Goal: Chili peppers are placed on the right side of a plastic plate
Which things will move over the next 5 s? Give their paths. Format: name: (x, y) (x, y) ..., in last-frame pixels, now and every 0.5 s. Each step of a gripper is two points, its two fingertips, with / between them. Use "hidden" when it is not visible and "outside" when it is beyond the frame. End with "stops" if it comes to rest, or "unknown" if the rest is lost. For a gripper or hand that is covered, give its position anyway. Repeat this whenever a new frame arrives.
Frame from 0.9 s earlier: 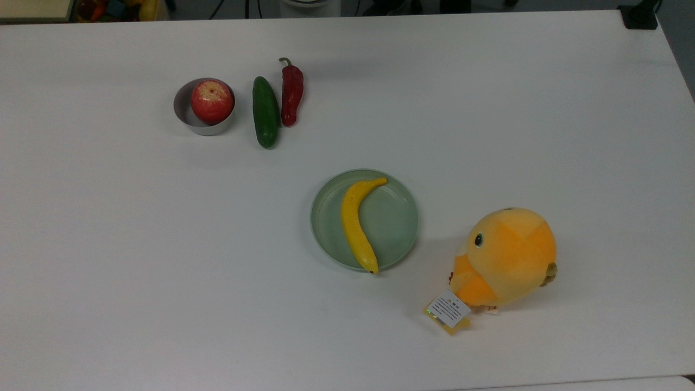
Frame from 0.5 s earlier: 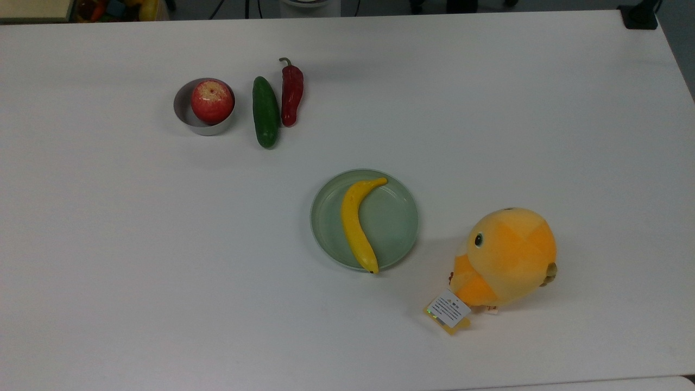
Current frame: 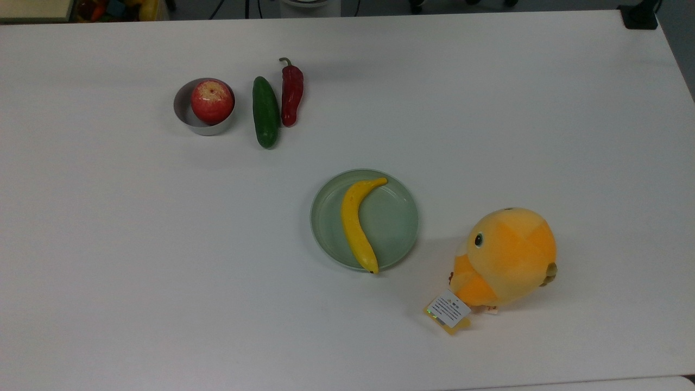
red chili pepper: (292, 93) (292, 93) (292, 93) (292, 93) (292, 93) (292, 93) (292, 93) (292, 93) (294, 93) (306, 93) (309, 80)
gripper: outside outside outside outside (227, 7)/(280, 8) (243, 36)/(290, 36) (259, 54)/(304, 57) (273, 76)/(313, 79) (285, 82)/(318, 84) (297, 84)/(316, 86) (301, 70)/(322, 72)

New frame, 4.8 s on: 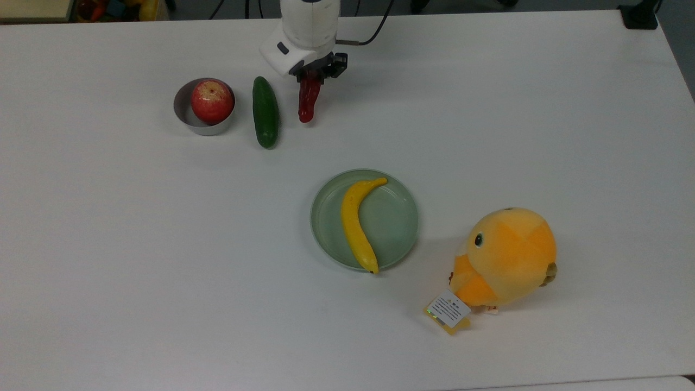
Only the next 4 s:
red chili pepper: (309, 89) (308, 58) (283, 86) (258, 172) (264, 220) (264, 233) (265, 244) stops
gripper: (300, 79)/(320, 81) (298, 46)/(322, 49) (276, 76)/(303, 80) (251, 163)/(278, 167) (257, 212)/(281, 215) (260, 232)/(283, 235) (240, 228)/(287, 234) (229, 192)/(281, 200) (228, 88)/(284, 95)

